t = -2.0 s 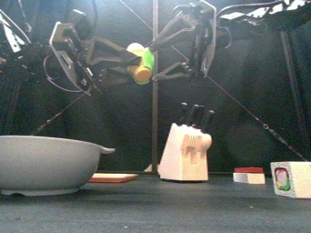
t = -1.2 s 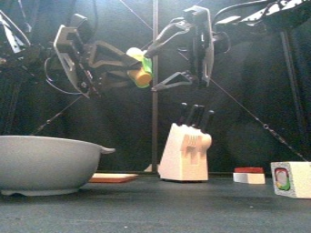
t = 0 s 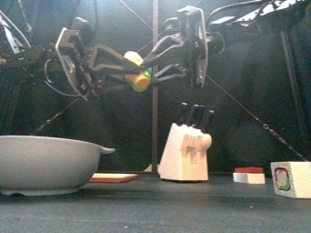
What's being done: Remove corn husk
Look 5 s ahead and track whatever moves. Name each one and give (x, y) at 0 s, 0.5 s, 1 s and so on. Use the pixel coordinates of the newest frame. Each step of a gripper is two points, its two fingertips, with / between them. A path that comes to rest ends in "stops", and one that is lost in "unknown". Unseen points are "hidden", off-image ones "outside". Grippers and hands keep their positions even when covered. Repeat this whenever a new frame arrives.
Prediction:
yellow toy corn cob: (137, 70) (138, 70) (134, 70) (134, 67) (138, 62) (138, 64) (138, 73) (134, 70) (131, 66) (131, 58) (130, 51)
green corn husk: (141, 74) (142, 75) (140, 70) (140, 66) (145, 66) (143, 69) (141, 77) (138, 74) (136, 70) (136, 64) (135, 58)
left gripper: (139, 69)/(133, 83) (139, 70)/(134, 84) (137, 78)/(137, 86) (136, 79)/(137, 85) (138, 70)/(136, 79) (141, 71)/(137, 83) (142, 80)/(137, 91) (138, 78)/(134, 89) (134, 74)/(130, 85) (134, 67)/(129, 77) (133, 61)/(127, 69)
right gripper: (140, 67)/(147, 81) (141, 68)/(148, 81) (149, 71)/(150, 74) (151, 71)/(152, 77) (150, 71)/(150, 82) (147, 74)/(147, 87) (147, 81)/(145, 95) (148, 83)/(148, 91) (147, 80)/(149, 87) (144, 61)/(145, 78) (141, 42)/(142, 70)

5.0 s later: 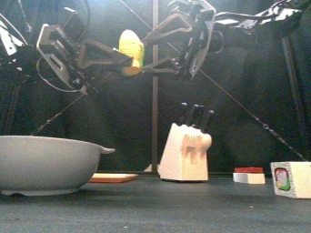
yellow toy corn cob: (130, 51) (131, 52) (127, 50) (122, 48) (118, 45) (119, 42) (120, 43) (119, 43) (119, 47) stops
green corn husk: (135, 58) (136, 59) (132, 57) (128, 55) (124, 53) (126, 51) (127, 52) (127, 52) (128, 55) (130, 59) (133, 58)
left gripper: (133, 61)/(127, 69) (134, 62)/(128, 71) (129, 60)/(125, 68) (125, 59)/(121, 65) (120, 57)/(118, 62) (122, 53)/(120, 60) (123, 53)/(120, 61) (123, 53)/(120, 61) (124, 57)/(120, 65) (124, 60)/(120, 68) (122, 60)/(119, 67)
right gripper: (141, 42)/(142, 70) (140, 43)/(143, 67) (142, 38)/(141, 62) (143, 33)/(139, 57) (145, 28)/(137, 52) (130, 34)/(134, 56) (128, 35)/(133, 56) (125, 34)/(133, 54) (127, 39)/(134, 58) (130, 43)/(138, 61) (134, 44)/(141, 62)

